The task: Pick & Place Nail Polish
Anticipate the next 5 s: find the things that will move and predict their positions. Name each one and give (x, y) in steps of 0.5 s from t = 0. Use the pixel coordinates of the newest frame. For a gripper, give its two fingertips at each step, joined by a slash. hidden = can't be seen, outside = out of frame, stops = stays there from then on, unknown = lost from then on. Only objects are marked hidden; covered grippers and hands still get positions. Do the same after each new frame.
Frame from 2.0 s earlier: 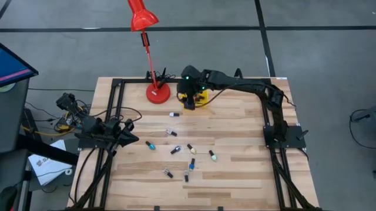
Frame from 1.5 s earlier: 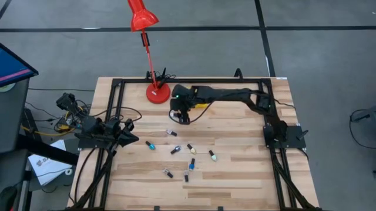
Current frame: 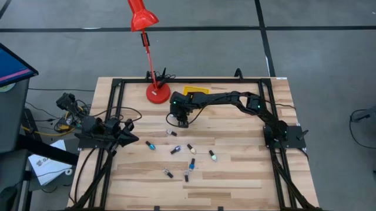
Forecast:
white nail polish bottle: (174, 114) (173, 117) (169, 105) (177, 85) (192, 78) (192, 87) (192, 91) (192, 90) (192, 90) (193, 93) (193, 95)
robot's right gripper: (177, 119)/(177, 115) (178, 119)/(178, 117) (171, 112)/(171, 110) (182, 85)/(182, 83) (200, 85)/(200, 84) (194, 92)/(195, 90) (195, 95)/(196, 94) (194, 94)/(195, 92) (194, 94)/(195, 92) (195, 97)/(196, 95) (196, 99)/(197, 97)

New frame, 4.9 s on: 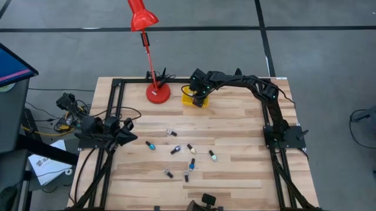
teal nail polish bottle: (150, 145) (150, 145) (150, 145) (150, 145) (150, 145) (150, 145) (150, 145) (151, 145) (152, 145) (155, 143) (160, 137)
robot's left gripper: (137, 137)/(137, 138) (137, 134)/(137, 134) (135, 120)/(135, 120) (152, 129)/(152, 130) (152, 132)/(152, 140) (153, 135)/(151, 143) (150, 139)/(148, 147) (151, 139)/(148, 147) (151, 142)/(149, 148) (150, 144)/(150, 146) (160, 138)/(160, 140)
robot's right gripper: (196, 99)/(197, 97) (195, 98)/(197, 93) (189, 87)/(191, 81) (215, 83)/(216, 77) (249, 85)/(251, 79) (250, 98)/(251, 92) (249, 97)/(250, 91) (249, 97)/(250, 91) (249, 97)/(250, 91) (247, 97)/(248, 91) (224, 94)/(226, 89)

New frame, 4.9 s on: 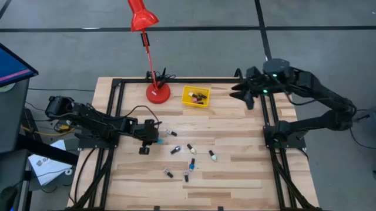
teal nail polish bottle: (157, 141) (171, 122) (179, 109) (180, 106) (180, 105) (181, 105) (181, 104) (181, 103) (180, 102) (191, 95) (194, 96)
robot's left gripper: (157, 140)/(157, 142) (175, 117)/(175, 119) (178, 106)/(179, 108) (180, 103)/(180, 105) (180, 103)/(181, 105) (181, 104)/(181, 106) (181, 102)/(181, 104) (180, 102)/(181, 104) (180, 100)/(182, 106) (171, 90)/(176, 101) (170, 90)/(175, 101)
robot's right gripper: (230, 95)/(232, 89) (201, 98)/(203, 94) (189, 106)/(192, 102) (187, 104)/(191, 100) (182, 105)/(186, 101) (183, 104)/(185, 102) (183, 105)/(185, 102) (183, 104)/(185, 103) (184, 104)/(185, 103) (190, 97)/(191, 96) (201, 96)/(203, 95)

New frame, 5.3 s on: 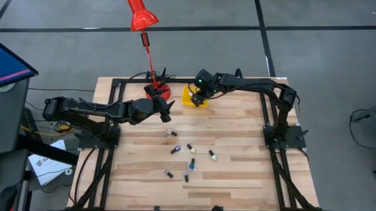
robot's left gripper: (169, 90)/(175, 100) (169, 90)/(174, 100) (169, 90)/(174, 100) (169, 90)/(175, 100) (169, 90)/(175, 100) (168, 90)/(175, 100) (172, 103)/(175, 114) (169, 119)/(169, 129) (170, 124)/(168, 133) (171, 128)/(169, 137) (170, 132)/(169, 137)
robot's right gripper: (197, 97)/(199, 96) (192, 98)/(194, 97) (191, 96)/(193, 95) (191, 99)/(192, 98) (191, 100)/(193, 98) (191, 100)/(194, 98) (194, 94)/(198, 90) (204, 88)/(207, 83) (204, 97)/(206, 91) (202, 100)/(205, 95) (202, 101)/(204, 96)

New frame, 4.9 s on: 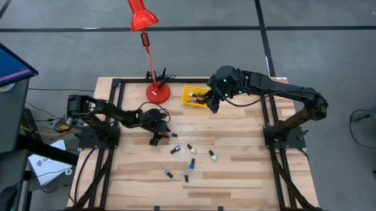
silver glitter nail polish bottle: (172, 134) (172, 132) (175, 116) (175, 107) (179, 108) (186, 109) stops
robot's left gripper: (170, 132)/(169, 137) (170, 130)/(169, 133) (170, 112)/(171, 115) (172, 107)/(172, 110) (172, 108)/(173, 111) (173, 109)/(173, 109) (170, 108)/(172, 115) (177, 105)/(180, 113) (182, 106)/(184, 114) stops
robot's right gripper: (202, 101)/(204, 96) (202, 102)/(204, 97) (197, 102)/(202, 98) (179, 106)/(184, 103) (177, 105)/(182, 102) (182, 109)/(187, 106) (186, 112)/(191, 107) (197, 104)/(201, 99) (206, 98)/(210, 92) stops

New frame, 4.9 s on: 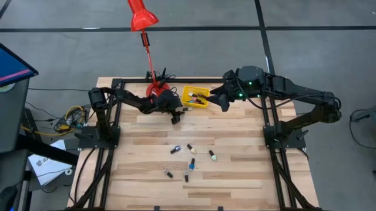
silver glitter nail polish bottle: (187, 109) (187, 109) (187, 109) (188, 110) (188, 110) (187, 106) (187, 100) (189, 95) (191, 97) stops
robot's left gripper: (183, 107)/(185, 113) (183, 107)/(185, 113) (185, 108)/(187, 115) (186, 110)/(187, 114) (187, 113)/(187, 114) (189, 107)/(190, 109) (185, 97)/(185, 99) (187, 96)/(188, 97) (190, 97)/(190, 99) (189, 97)/(190, 100) (183, 90)/(186, 97)
robot's right gripper: (207, 99)/(210, 93) (206, 98)/(210, 93) (206, 98)/(210, 93) (206, 98)/(210, 93) (206, 98)/(210, 93) (203, 103)/(208, 98) (193, 104)/(199, 99) (200, 99)/(205, 95) (200, 104)/(205, 99) (200, 104)/(205, 100) (205, 112)/(210, 107)

